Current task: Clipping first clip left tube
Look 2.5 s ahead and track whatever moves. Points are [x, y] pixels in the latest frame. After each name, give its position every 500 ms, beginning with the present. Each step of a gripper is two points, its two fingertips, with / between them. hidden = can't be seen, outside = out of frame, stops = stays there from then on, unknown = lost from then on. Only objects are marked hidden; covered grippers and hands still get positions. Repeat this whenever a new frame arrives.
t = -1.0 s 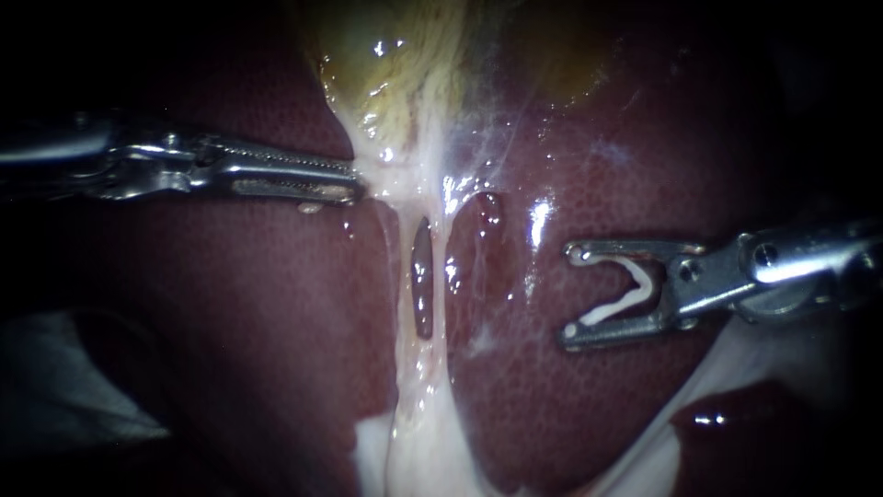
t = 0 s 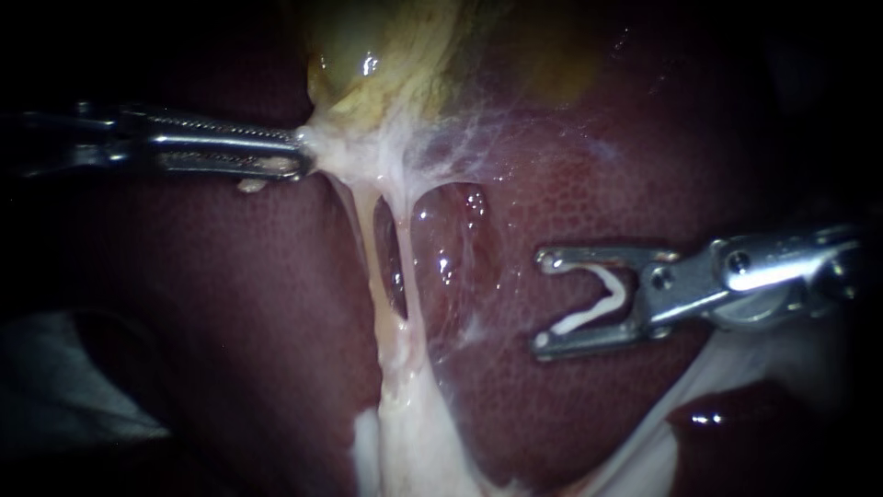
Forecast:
white surgical clip: [586, 298] [506, 319] [462, 326] [441, 323] [415, 324] [393, 331]
right gripper: [539, 260]/[537, 348] [459, 283]/[452, 368] [416, 294]/[407, 375] [399, 292]/[390, 370] [373, 295]/[369, 371] [344, 304]/[349, 384]

